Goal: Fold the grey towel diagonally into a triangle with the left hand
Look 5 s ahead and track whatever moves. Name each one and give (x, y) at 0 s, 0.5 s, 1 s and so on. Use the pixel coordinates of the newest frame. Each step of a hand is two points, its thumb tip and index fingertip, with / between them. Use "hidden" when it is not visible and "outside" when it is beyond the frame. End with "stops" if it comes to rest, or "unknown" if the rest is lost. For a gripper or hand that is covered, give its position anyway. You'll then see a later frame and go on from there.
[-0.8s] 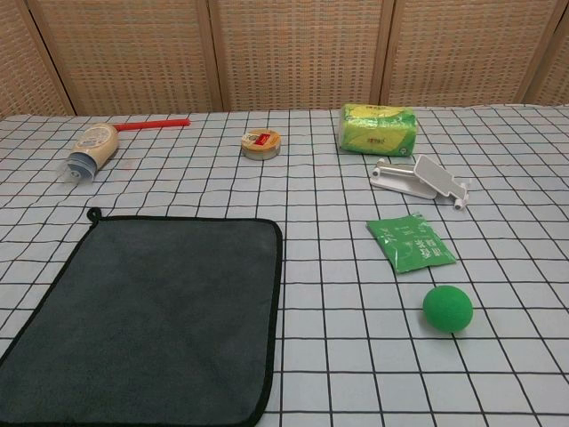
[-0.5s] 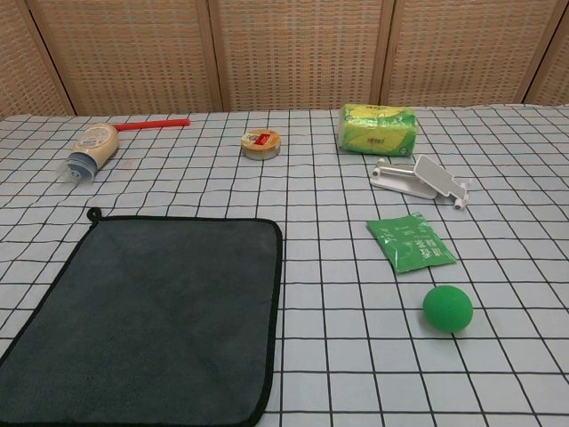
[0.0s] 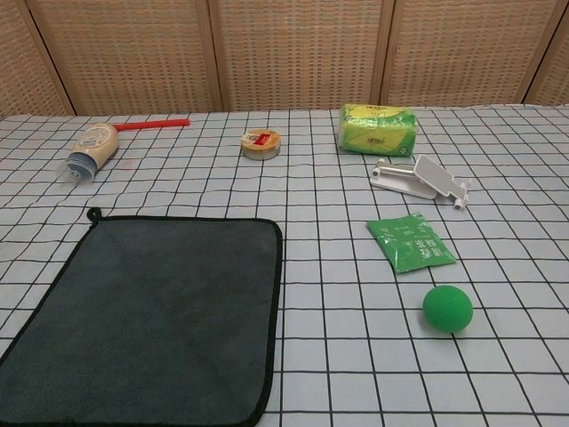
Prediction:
grey and yellow towel: (147, 322) (147, 322) (147, 322) (147, 322) (147, 322) (147, 322) (147, 322) (145, 322) (140, 328) (132, 335) (121, 342)
left robot hand: outside (161, 203)/(193, 175) (232, 216)/(253, 202) (253, 229)/(272, 216) (263, 236)/(281, 223) (264, 235)/(273, 226) (258, 233)/(265, 226) (243, 230)/(249, 223) (192, 253)/(197, 246) (123, 298)/(128, 289) (59, 348)/(66, 338)

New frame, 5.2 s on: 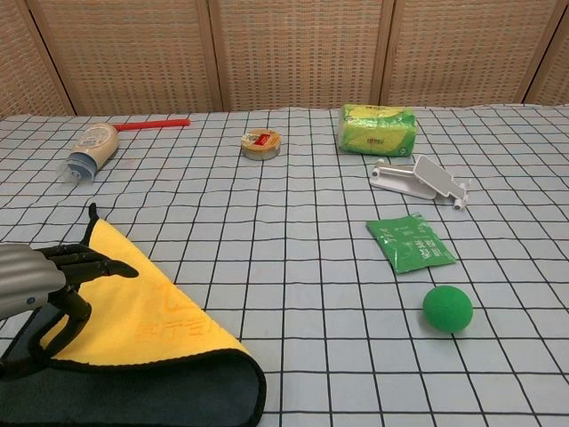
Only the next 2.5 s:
grey and yellow towel: (117, 343) (108, 346) (104, 347) stops
left robot hand: (38, 365)/(46, 354) (3, 389)/(11, 380) (1, 397)/(3, 388) (0, 402)/(0, 393) (0, 405)/(0, 396) (0, 396)/(82, 319)

